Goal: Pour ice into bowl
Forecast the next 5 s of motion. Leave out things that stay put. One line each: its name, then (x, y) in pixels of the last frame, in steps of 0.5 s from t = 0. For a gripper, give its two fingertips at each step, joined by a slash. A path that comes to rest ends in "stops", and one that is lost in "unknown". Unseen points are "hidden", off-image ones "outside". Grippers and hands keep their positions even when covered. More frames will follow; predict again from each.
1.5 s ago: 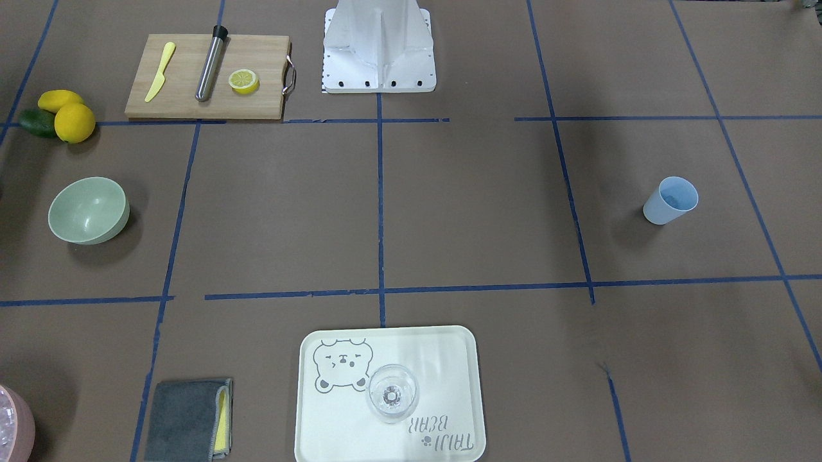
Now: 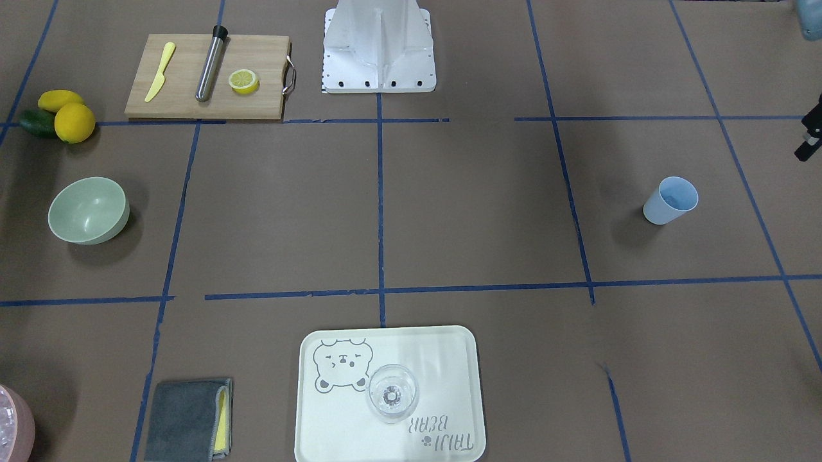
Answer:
green bowl: (89, 210) (89, 210) (89, 210) (89, 210) (93, 204) (100, 191) (151, 180) (250, 176) (348, 172) (402, 174) (438, 180)
robot's left gripper: outside/(801, 158) (795, 143)/(739, 136) (755, 133)/(701, 128) (751, 132)/(697, 128) (734, 132)/(681, 128) (707, 128)/(658, 125) (692, 124)/(647, 124) (698, 142)/(655, 146) (693, 166)/(653, 168) (682, 181)/(644, 184) (680, 186)/(642, 190)
robot's right gripper: outside (13, 214)/outside (66, 207)/(25, 210) (85, 206)/(46, 209) (73, 206)/(63, 206) (71, 195)/(69, 195) (110, 192)/(108, 193) (233, 186)/(231, 186) (327, 171)/(325, 171) (388, 179)/(386, 179) (423, 177)/(421, 177)

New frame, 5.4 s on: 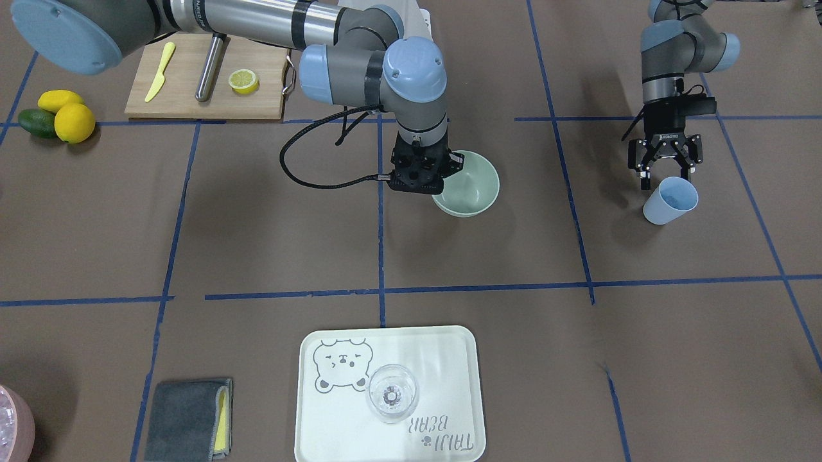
light blue cup: (670, 200) (670, 200) (670, 200) (660, 204) (651, 207) (638, 206) (615, 195) (592, 184) (569, 177) (547, 172) (531, 168)
ice cubes: hidden hidden hidden hidden hidden (638, 208) (615, 197) (592, 186) (569, 178) (545, 173) (529, 169)
robot's left gripper: (684, 188)/(647, 191) (688, 193)/(650, 196) (684, 207)/(645, 212) (686, 215)/(649, 220) (676, 225)/(644, 228) (652, 224)/(616, 223) (620, 221)/(582, 216) (604, 212)/(566, 209) (591, 187)/(552, 186) (569, 182)/(531, 186) (546, 181)/(512, 189)
robot's right gripper: (431, 182)/(429, 182) (434, 186)/(432, 185) (440, 183)/(432, 182) (460, 177)/(424, 174) (466, 176)/(422, 174) (413, 169)/(367, 168) (348, 174)/(304, 172) (337, 179)/(293, 176) stops

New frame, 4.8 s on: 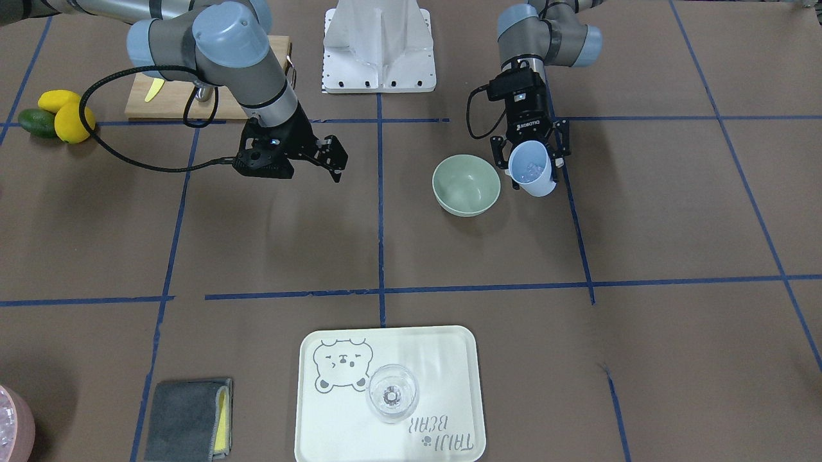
light blue cup: (532, 168) (530, 168) (529, 167) (528, 167) (529, 166) (530, 166) (530, 163) (530, 159) (524, 146) (518, 134) (556, 142)
ice cubes: (529, 169) hidden hidden hidden hidden (462, 189) stops
robot's left gripper: (555, 182)/(519, 189) (541, 177)/(512, 189) (541, 174)/(520, 188) (537, 171)/(526, 187) (535, 171)/(530, 186) (533, 170)/(535, 184) (532, 170)/(536, 184) (532, 163)/(534, 178) (525, 148)/(522, 161) (524, 146)/(511, 150) (564, 152)/(535, 150)

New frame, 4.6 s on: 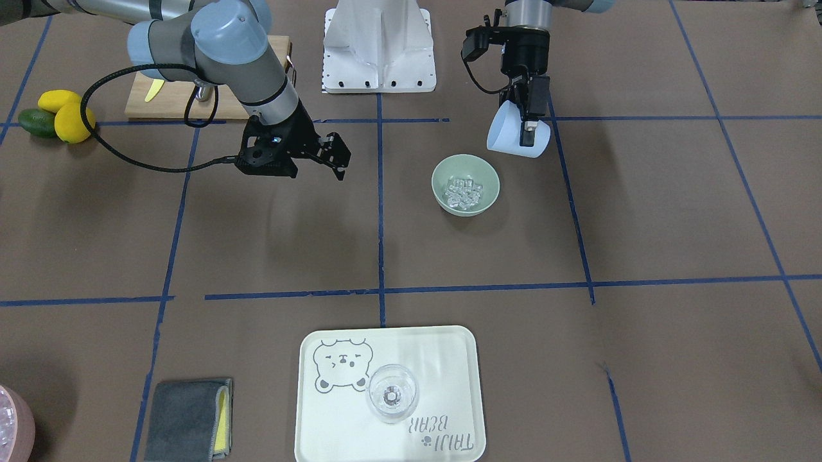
light blue cup: (518, 132) (561, 143) (604, 154) (647, 165) (669, 172) (689, 179) (691, 189) (688, 195) (678, 195) stops
robot's left gripper: (525, 147)/(511, 149) (571, 153)/(541, 151) (642, 165)/(604, 165) (666, 184)/(627, 181) (683, 193)/(646, 187) (709, 203)/(675, 200) (720, 210)/(688, 211) (696, 213)/(665, 213) (689, 212)/(658, 212) (688, 212)/(657, 212) (693, 208)/(652, 209)
robot's right gripper: (340, 178)/(297, 176) (345, 174)/(302, 172) (349, 172)/(306, 171) (350, 172)/(307, 171) stops

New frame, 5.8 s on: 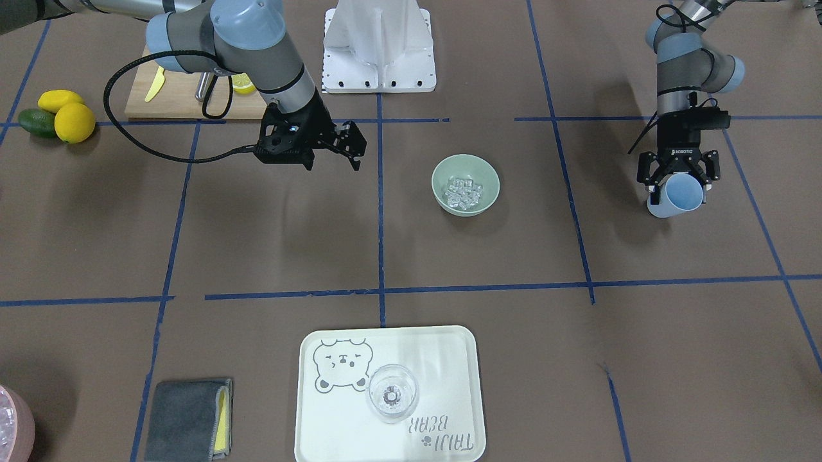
robot's left gripper: (699, 205)/(656, 206) (693, 204)/(650, 204) (694, 192)/(651, 189) (693, 166)/(651, 160) (692, 140)/(649, 130) (711, 143)/(663, 131) (737, 165)/(683, 152) (815, 187)/(751, 173) outside/(799, 181) outside/(808, 186) outside/(809, 187)
robot's right gripper: (356, 168)/(312, 168) (356, 168)/(313, 168) (356, 168)/(312, 168) (357, 166)/(314, 167) (365, 163)/(321, 164) (372, 160)/(328, 162) (390, 163)/(346, 165) (423, 173)/(379, 175) (443, 182)/(398, 183) stops

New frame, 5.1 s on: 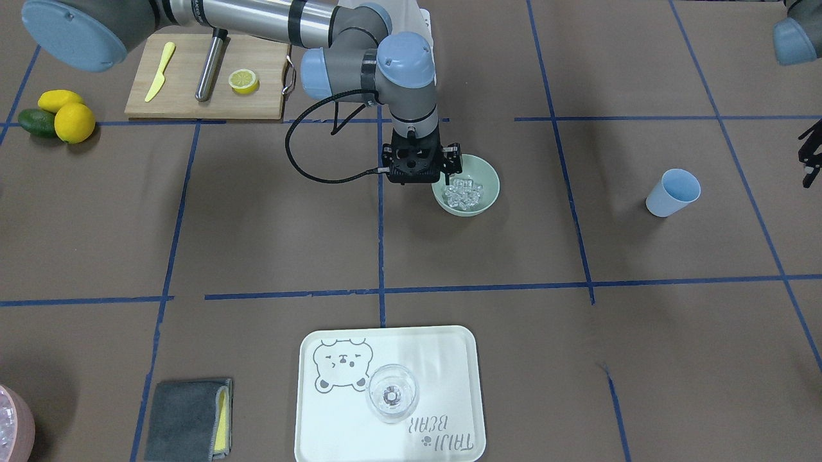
green bowl: (465, 185) (465, 185) (471, 180) (478, 175) (403, 180) (326, 185) (249, 192) (176, 201) (102, 210) (81, 214) (79, 215)
ice cubes: (464, 194) (464, 194) (470, 189) (476, 184) (405, 188) (331, 194) (258, 199) (188, 208) (118, 216) (97, 219) (95, 220)
robot's left gripper: outside/(809, 186) outside/(809, 186) outside/(809, 187) outside/(809, 186) outside/(813, 178) outside outside stops
robot's right gripper: (446, 182)/(404, 182) (438, 185)/(417, 185) (432, 185)/(430, 185) (444, 180)/(442, 180) (395, 172)/(392, 172) (313, 184)/(311, 184) (210, 199)/(208, 199) (88, 204)/(86, 205) (53, 213)/(51, 213) (56, 217)/(37, 216) (19, 214)/outside

